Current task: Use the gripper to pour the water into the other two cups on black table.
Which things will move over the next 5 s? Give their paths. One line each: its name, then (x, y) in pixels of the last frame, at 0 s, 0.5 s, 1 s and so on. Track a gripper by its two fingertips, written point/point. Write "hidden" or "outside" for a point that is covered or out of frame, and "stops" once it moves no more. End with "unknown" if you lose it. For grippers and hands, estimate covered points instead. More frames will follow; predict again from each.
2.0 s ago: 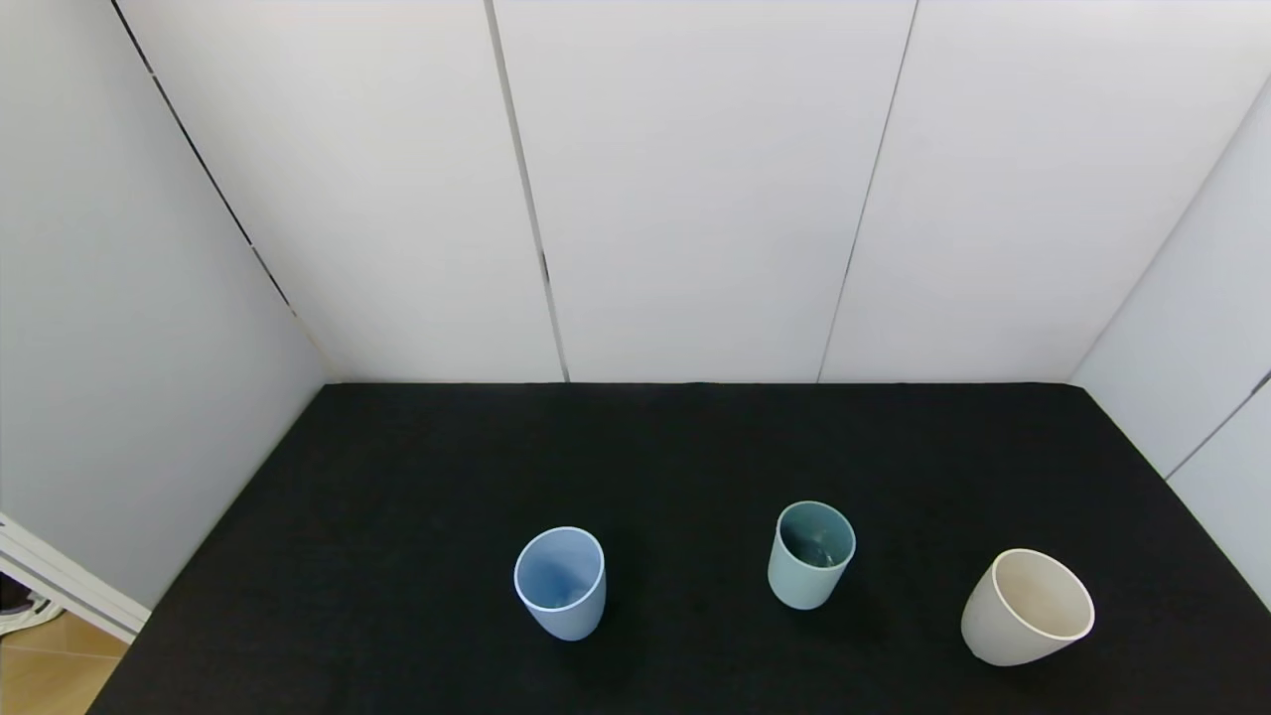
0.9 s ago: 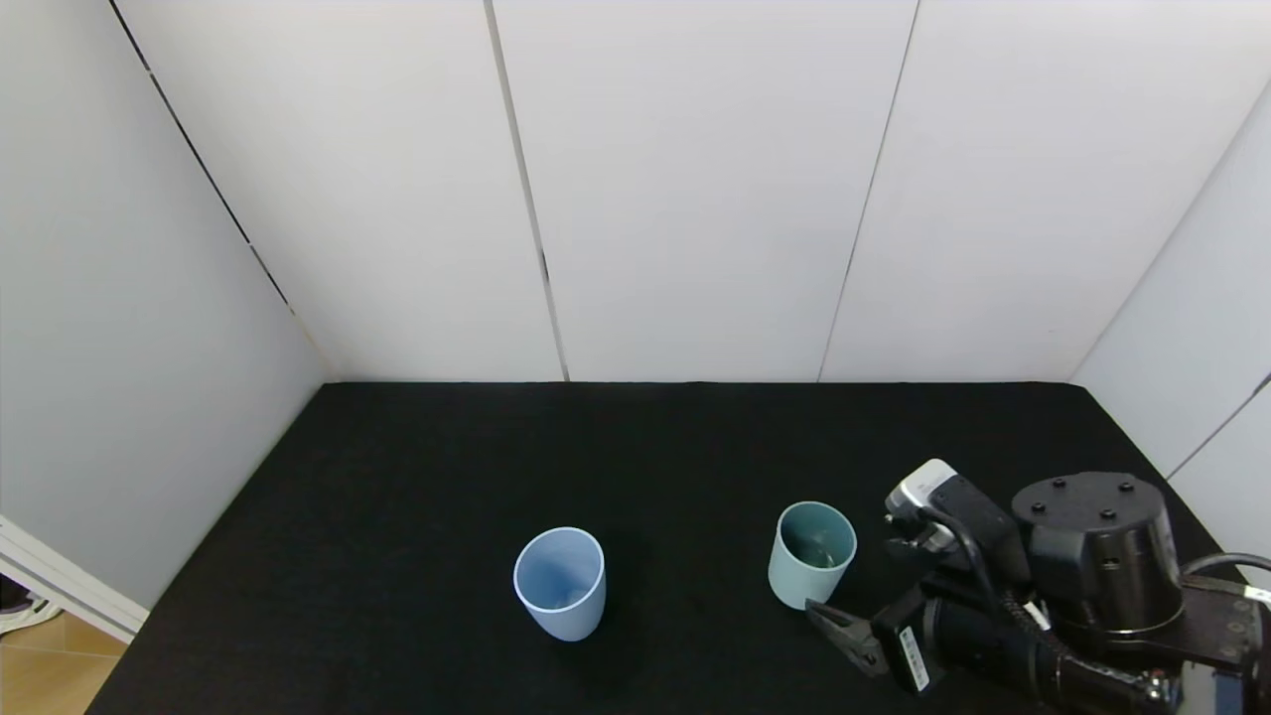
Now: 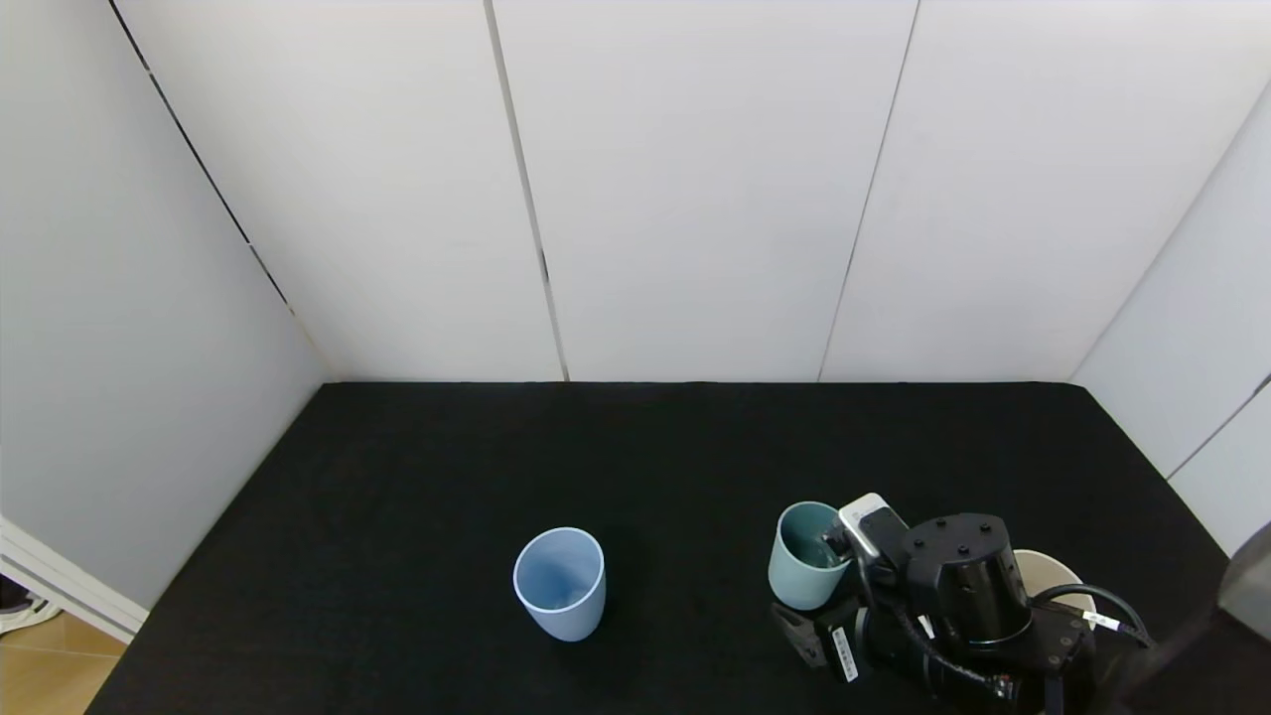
teal cup: (810, 554) (810, 554) (810, 554) (810, 551) (812, 545) (828, 515) (874, 474) (967, 414) (1073, 372) (1142, 381) (1184, 414)
robot's right gripper: (782, 609)/(856, 566) (774, 587)/(850, 552) (771, 577)/(847, 545) (784, 571)/(836, 550) (785, 565)/(837, 544) (798, 532)/(853, 514) (835, 499)/(893, 481) (924, 433)/(989, 417) (1034, 378)/(1113, 357) (1100, 408)/(1181, 375) (1174, 438)/(1254, 392)

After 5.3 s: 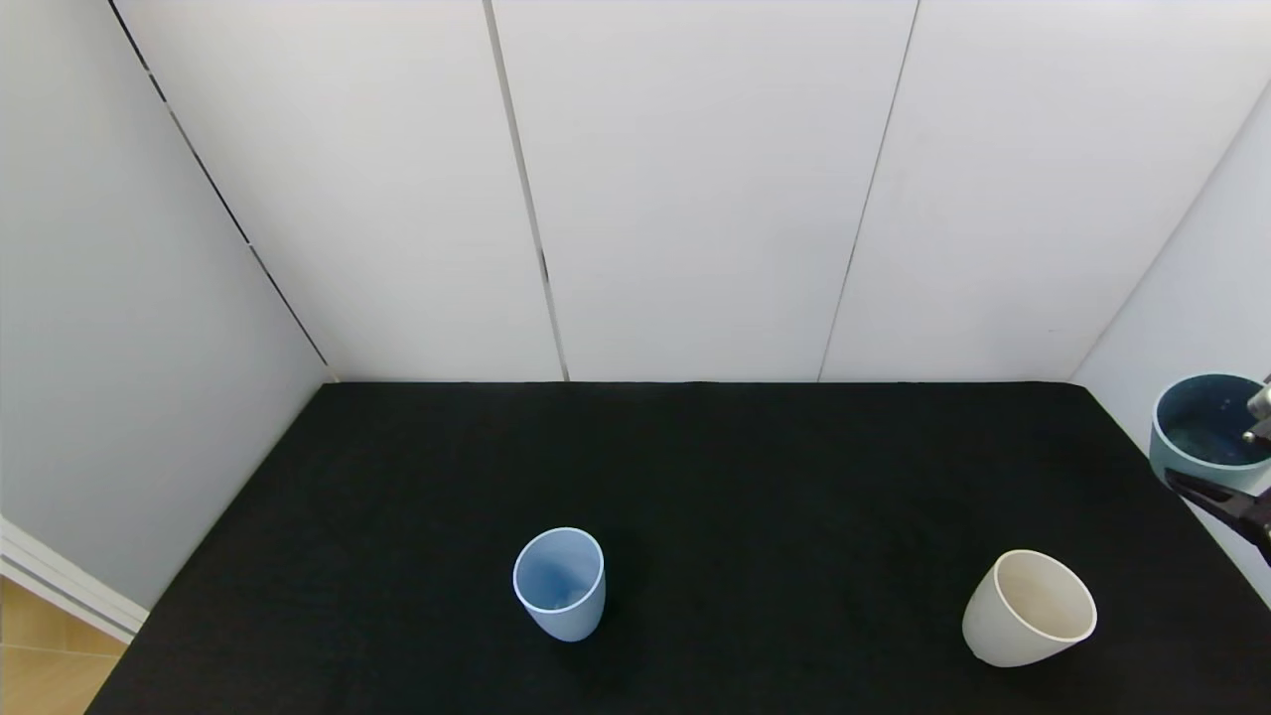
teal cup: (1211, 437) (1198, 485) (1194, 494) (1192, 532) (1193, 548) (1169, 530) (1152, 516) (1150, 513) stops
robot's right gripper: (1184, 472)/(1258, 420) (1181, 522)/(1243, 461) (1181, 531)/(1236, 464) (1187, 560)/(1228, 485) (1210, 582)/(1229, 502) (1179, 572)/(1190, 493) (1157, 542)/(1164, 465) (1157, 545)/(1157, 469) (1166, 543)/(1166, 467) (1168, 537)/(1169, 461) (1150, 538)/(1170, 462)

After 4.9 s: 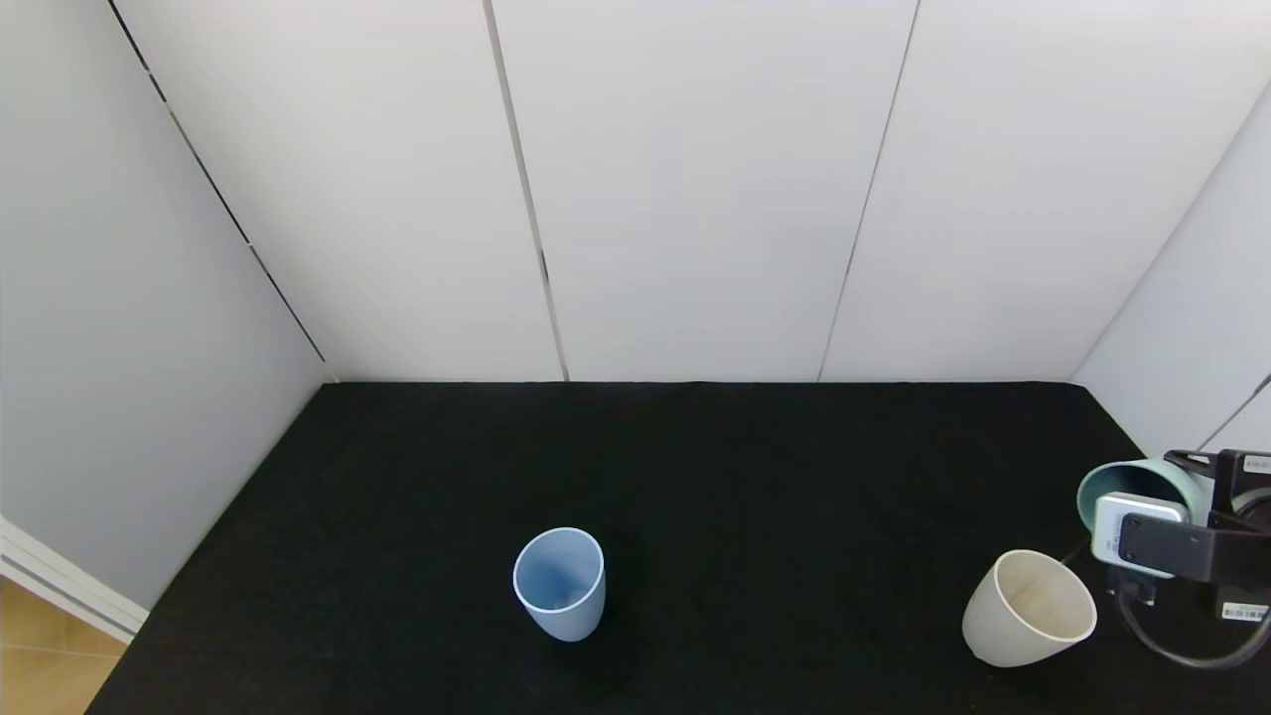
teal cup: (1150, 506) (1100, 473) (971, 432) (821, 414) (690, 417) (631, 458) (627, 456) (623, 454) (618, 447) (612, 422) (600, 395)
robot's right gripper: (1157, 539)/(1172, 463) (1088, 514)/(1137, 445) (942, 472)/(997, 405) (781, 449)/(829, 380) (677, 459)/(710, 391) (637, 494)/(656, 426) (613, 509)/(615, 441) (619, 499)/(607, 434) (639, 486)/(614, 424) (631, 454)/(597, 394) (623, 432)/(584, 374)

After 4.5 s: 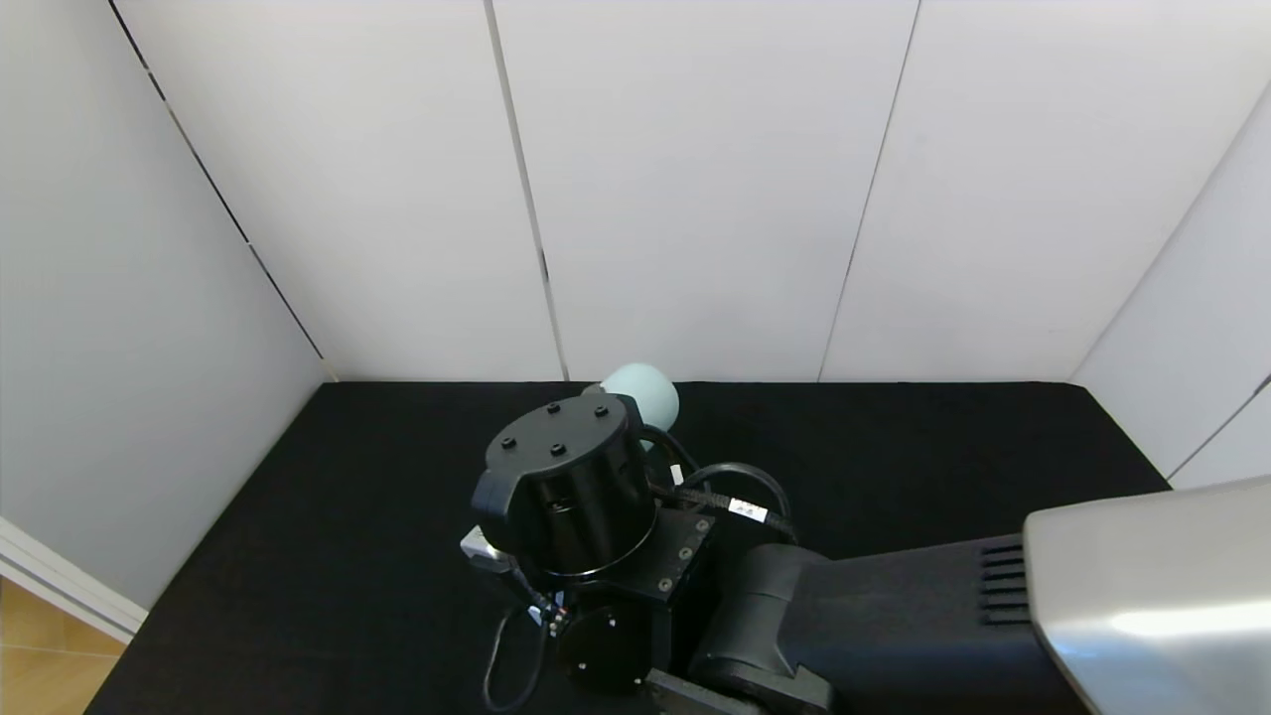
teal cup: (610, 419) (599, 396) (584, 403) (588, 426) (648, 469) (714, 497) (766, 511) (772, 526) (761, 555) stops
robot's right gripper: (630, 451)/(596, 392) (622, 432)/(583, 375) (594, 447)/(579, 382) (596, 468)/(613, 404) (644, 509)/(700, 461) (696, 549)/(763, 516) (745, 536)/(808, 508) (743, 550)/(799, 527) (734, 582)/(787, 557) (730, 582)/(790, 554) (725, 562)/(801, 529)

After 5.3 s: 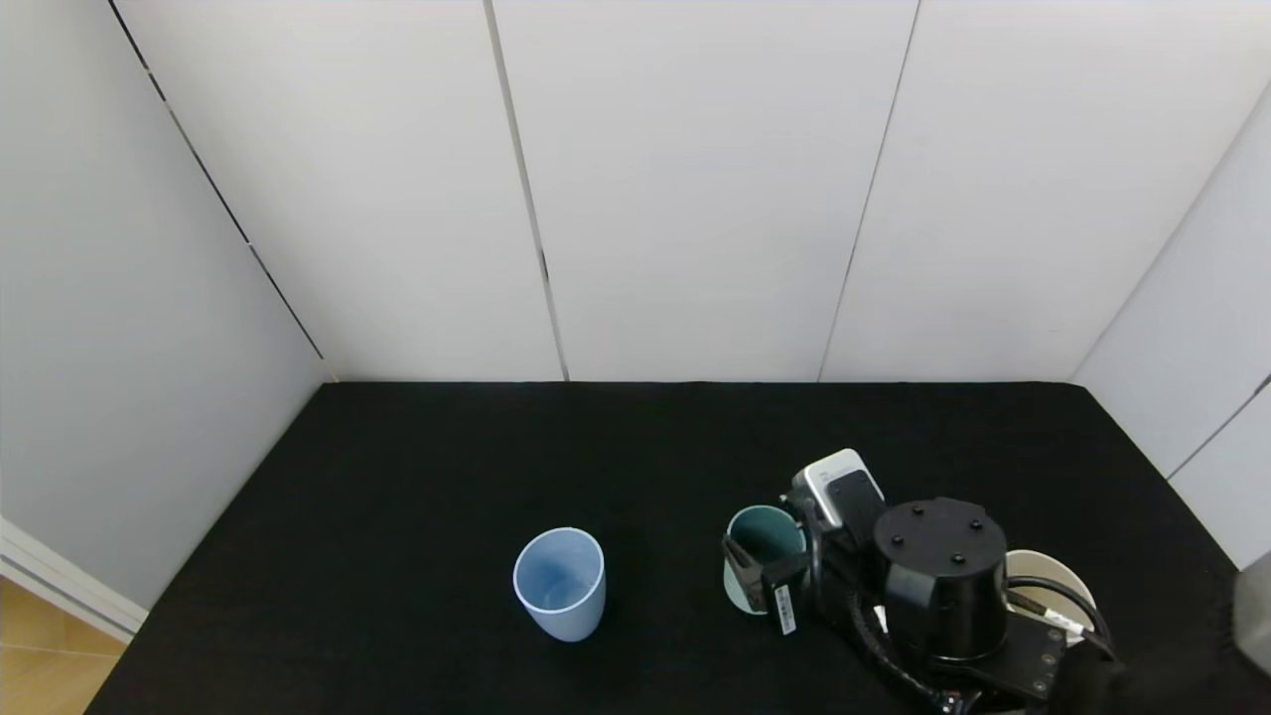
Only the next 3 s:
robot's right gripper: (735, 537)/(819, 499) (863, 503)/(976, 459) (1161, 554)/outside outside outside outside outside

